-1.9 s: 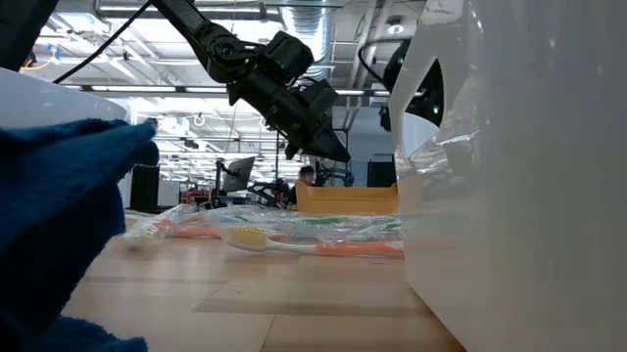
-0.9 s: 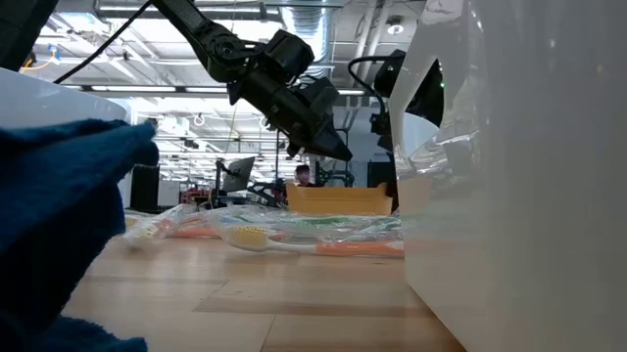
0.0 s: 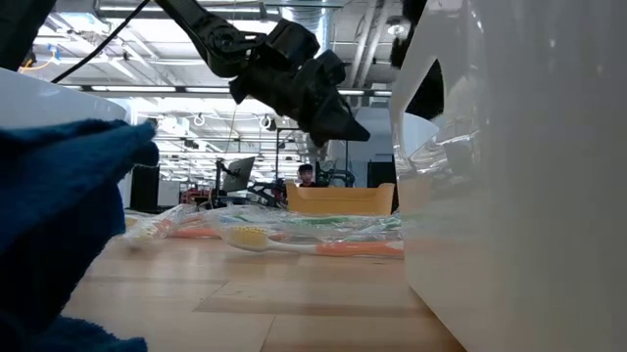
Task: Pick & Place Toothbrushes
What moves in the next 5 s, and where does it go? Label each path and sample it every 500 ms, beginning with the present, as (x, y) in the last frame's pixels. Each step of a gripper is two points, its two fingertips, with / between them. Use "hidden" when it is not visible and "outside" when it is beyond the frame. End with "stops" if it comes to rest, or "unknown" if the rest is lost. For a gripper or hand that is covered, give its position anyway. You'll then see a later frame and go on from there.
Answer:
robot's left gripper: (367, 135)/(367, 135) (372, 72)/(372, 72) (338, 6)/(338, 6) (307, 19)/(307, 19) (308, 17)/(308, 17) (309, 13)/(309, 13) stops
robot's right gripper: (397, 136)/(397, 136) (401, 26)/(401, 26) (396, 46)/(396, 46) (376, 126)/(376, 126) (361, 152)/(361, 152) (361, 157)/(361, 157) (359, 178)/(359, 179) (342, 180)/(341, 180) (342, 194)/(342, 194) (345, 217)/(345, 216) (347, 219)/(347, 218)

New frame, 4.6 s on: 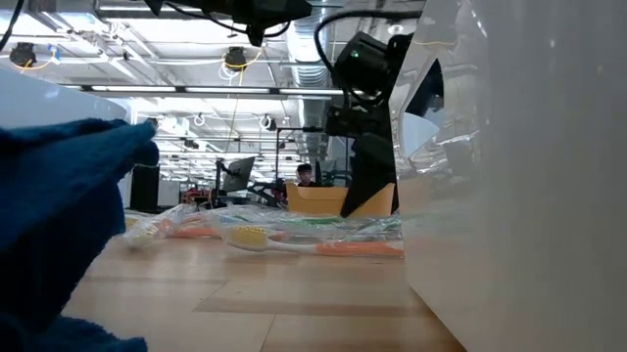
wrapped green toothbrush: (351, 223) (351, 223) (351, 223) (351, 223) (351, 223) (351, 223) (351, 223) (353, 224) (355, 215) (364, 183) (379, 142)
robot's right gripper: (343, 217)/(343, 215) (347, 219)/(347, 218) (347, 219)/(347, 218) (347, 220)/(347, 218) (347, 220)/(348, 218) (348, 227)/(349, 224) (349, 226)/(349, 225) (353, 227)/(353, 227) (356, 219)/(356, 219) (357, 194)/(356, 194) (382, 132)/(382, 132)

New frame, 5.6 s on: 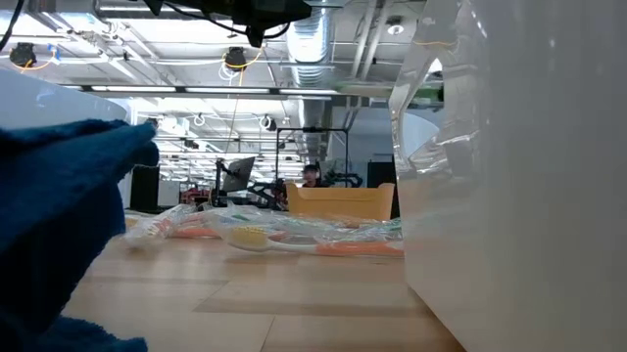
robot's right gripper: (442, 100)/(441, 100) (531, 73)/(530, 73) outside outside outside outside outside outside outside outside outside

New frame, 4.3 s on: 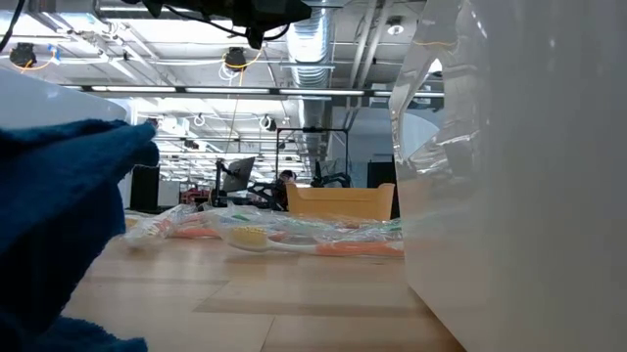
robot's right gripper: outside outside outside outside (612, 127)/(603, 122) (555, 134)/(547, 127) (517, 124)/(513, 118) (497, 81)/(493, 80) (480, 49)/(475, 51) (478, 60)/(473, 64) (462, 109)/(459, 111)

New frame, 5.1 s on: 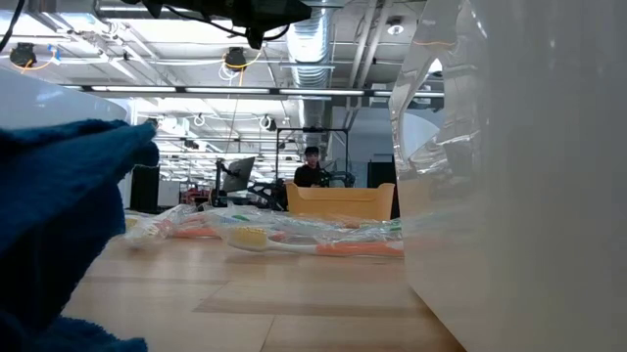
robot's right gripper: (460, 117)/(458, 118) (454, 141)/(455, 142) (457, 179)/(461, 181) (492, 209)/(499, 209) (493, 209)/(500, 210) (490, 228)/(497, 228) (458, 227)/(464, 227) (448, 215)/(453, 215) (464, 220)/(469, 220) (460, 219)/(465, 218) (455, 217)/(460, 217)

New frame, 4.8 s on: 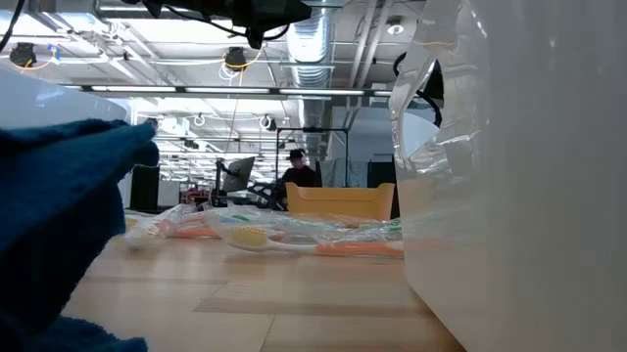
wrapped grey toothbrush: hidden hidden hidden hidden hidden hidden (441, 119) (408, 68) (394, 32) hidden hidden
robot's left gripper: (311, 11)/(311, 11) (311, 11)/(311, 11) (311, 11)/(311, 11) (311, 12)/(311, 11) (311, 12)/(311, 11) (311, 11)/(311, 11) (311, 11)/(311, 11) (311, 11)/(311, 11) (318, 15)/(318, 15) (344, 23)/(344, 22) outside
robot's right gripper: (455, 217)/(460, 217) (454, 218)/(462, 218) (458, 243)/(471, 239) (461, 232)/(464, 232) (459, 229)/(460, 229) (451, 197)/(452, 196) (421, 126)/(423, 127) (394, 68)/(395, 68) (386, 37)/(387, 38) outside outside

